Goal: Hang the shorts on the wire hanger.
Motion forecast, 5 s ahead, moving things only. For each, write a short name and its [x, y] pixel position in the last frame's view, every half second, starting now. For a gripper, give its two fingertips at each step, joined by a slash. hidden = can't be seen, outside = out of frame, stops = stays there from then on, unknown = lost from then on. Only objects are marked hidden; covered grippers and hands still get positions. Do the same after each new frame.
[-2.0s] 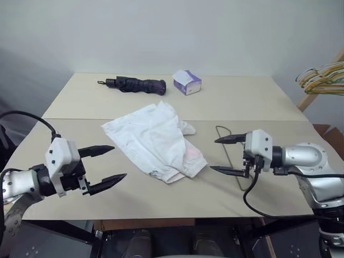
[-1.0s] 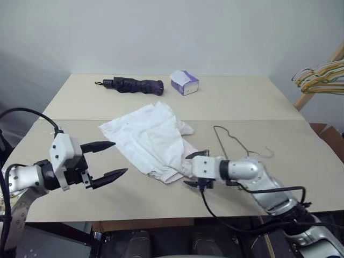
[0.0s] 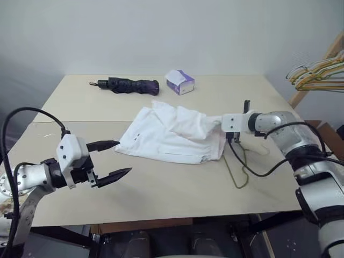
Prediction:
white shorts: [171, 134] [172, 135] [173, 135] [173, 135] [173, 135] [173, 134] [172, 137] [161, 153] [160, 168] [157, 152] [155, 137]
olive wire hanger: [236, 154] [235, 154] [235, 154] [235, 154] [236, 154] [235, 154] [232, 153] [223, 151] [226, 151] [224, 150] [222, 149]
left gripper: [120, 142]/[132, 168] [121, 143]/[133, 169] [123, 145]/[133, 170] [124, 145]/[134, 170] [123, 142]/[133, 166] [129, 138]/[132, 155] [132, 151]/[132, 154] [121, 179]/[121, 182] [120, 193]/[120, 197] [119, 165]/[119, 169] [118, 138]/[118, 141]
right gripper: [216, 125]/[216, 128] [210, 138]/[210, 141] [204, 150]/[204, 155] [200, 157]/[200, 161] [200, 155]/[200, 158] [207, 150]/[207, 153] [209, 148]/[209, 151] [209, 155]/[209, 157] [214, 169]/[215, 172] [211, 152]/[211, 154] [208, 134]/[208, 136]

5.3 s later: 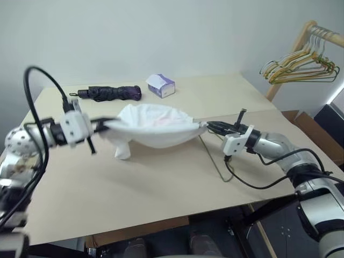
white shorts: [153, 128] [153, 147] [150, 164] [152, 171] [152, 174] [148, 175] [144, 177] [139, 179] [138, 179] [138, 180] [141, 178]
olive wire hanger: [220, 149] [221, 151] [223, 151] [226, 152] [226, 152] [212, 135] [197, 117] [184, 114] [181, 115] [176, 126] [175, 134]
left gripper: [117, 121]/[117, 124] [115, 166]/[113, 178] [116, 192]/[112, 214] [116, 170]/[114, 196] [127, 142]/[132, 164] [136, 126]/[141, 146] [141, 111]/[148, 128] [149, 122]/[154, 138] [152, 137]/[153, 141] [145, 142]/[145, 145] [143, 145]/[143, 148]
right gripper: [206, 123]/[206, 126] [206, 148]/[207, 157] [207, 170]/[210, 189] [228, 170]/[225, 187] [237, 166]/[233, 172] [230, 145]/[229, 149] [225, 121]/[224, 124] [214, 111]/[214, 113] [211, 111]/[211, 113] [212, 116]/[209, 134] [208, 124]/[205, 148]

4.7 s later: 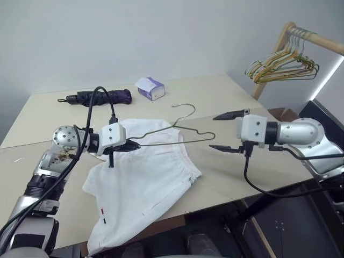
white shorts: [139, 180] [144, 176] [148, 174] [150, 174] [152, 174] [152, 174] [152, 174] [154, 173] stops
olive wire hanger: [173, 133] [175, 135] [175, 141] [203, 148] [231, 147] [236, 147] [229, 148] [231, 143] [237, 149] [237, 151] [229, 149]
left gripper: [140, 145]/[141, 147] [144, 146]/[144, 148] [145, 148]/[145, 151] [138, 139]/[140, 160] [145, 140]/[153, 164] [143, 138]/[151, 162] [142, 138]/[151, 162] [142, 138]/[150, 162] [141, 138]/[150, 162] [143, 138]/[151, 163] [145, 138]/[153, 163]
right gripper: [212, 119]/[209, 146] [206, 131]/[204, 149] [203, 149]/[203, 151] [223, 169]/[223, 172] [232, 179]/[232, 181] [233, 178]/[233, 180] [227, 180]/[227, 182] [228, 175]/[228, 177] [233, 183]/[233, 185] [232, 184]/[232, 186] [227, 181]/[227, 183]

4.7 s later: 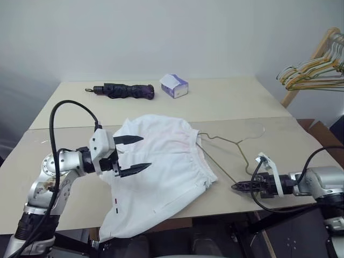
white shorts: [156, 172] [156, 172] [157, 172] [156, 172] [157, 170] [156, 169] [153, 169] [149, 169] [147, 171] [145, 173] [144, 174]
olive wire hanger: [234, 152] [226, 148] [218, 145] [215, 143] [214, 138] [205, 134] [190, 131] [176, 128] [171, 130] [169, 131] [171, 126]
left gripper: [144, 138]/[152, 163] [146, 139]/[154, 164] [147, 139]/[155, 164] [147, 137]/[155, 163] [146, 137]/[155, 162] [144, 129]/[152, 155] [141, 116]/[145, 143] [137, 103]/[139, 132] [139, 123]/[139, 140] [142, 138]/[143, 142] [144, 137]/[145, 140]
right gripper: [231, 185]/[231, 188] [224, 179]/[224, 181] [218, 173]/[218, 175] [217, 170]/[217, 173] [214, 164]/[214, 167] [210, 158]/[210, 160] [207, 153]/[207, 155] [204, 147]/[204, 150] [203, 150]/[203, 152] [203, 152]/[202, 156] [215, 142]/[211, 155]

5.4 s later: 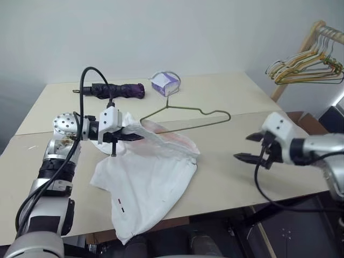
white shorts: [144, 174] [143, 174] [145, 176] [163, 174] [168, 174] [170, 172] [176, 164] [180, 162] [185, 165] [187, 165] [191, 169]
olive wire hanger: [173, 115] [173, 113] [171, 118] [161, 130] [161, 138] [163, 140] [164, 133] [168, 129] [177, 125] [179, 123] [193, 127]
left gripper: [144, 135]/[144, 138] [144, 135]/[144, 138] [142, 140]/[143, 143] [135, 150]/[136, 153] [134, 152]/[134, 155] [134, 152]/[135, 154] [138, 145]/[139, 148] [141, 142]/[142, 144] [146, 139]/[147, 142] [148, 134]/[149, 143] [146, 115]/[152, 134]
right gripper: [245, 138]/[233, 155] [199, 152]/[185, 163] [188, 152]/[187, 154] [207, 146]/[207, 148] [213, 143]/[213, 145] [214, 141]/[213, 145] [209, 136]/[203, 144] [214, 128]/[205, 144] [210, 123]/[209, 143] [211, 136]/[210, 140] [218, 152]/[217, 155]

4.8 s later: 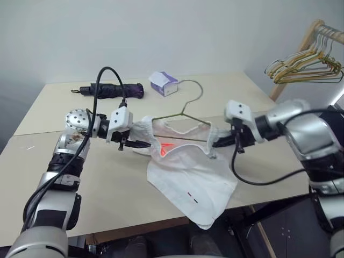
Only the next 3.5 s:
white shorts: [188, 167] [196, 173] [231, 157] [295, 147] [305, 153] [311, 156] stops
olive wire hanger: [181, 123] [210, 135] [259, 119] hidden hidden hidden hidden hidden
left gripper: [148, 127]/[151, 145] [142, 96]/[154, 118] [167, 88]/[180, 110] [173, 88]/[184, 111] stops
right gripper: [213, 142]/[212, 146] [225, 167]/[225, 169] [262, 148]/[261, 151] [314, 131]/[314, 134] outside outside outside outside

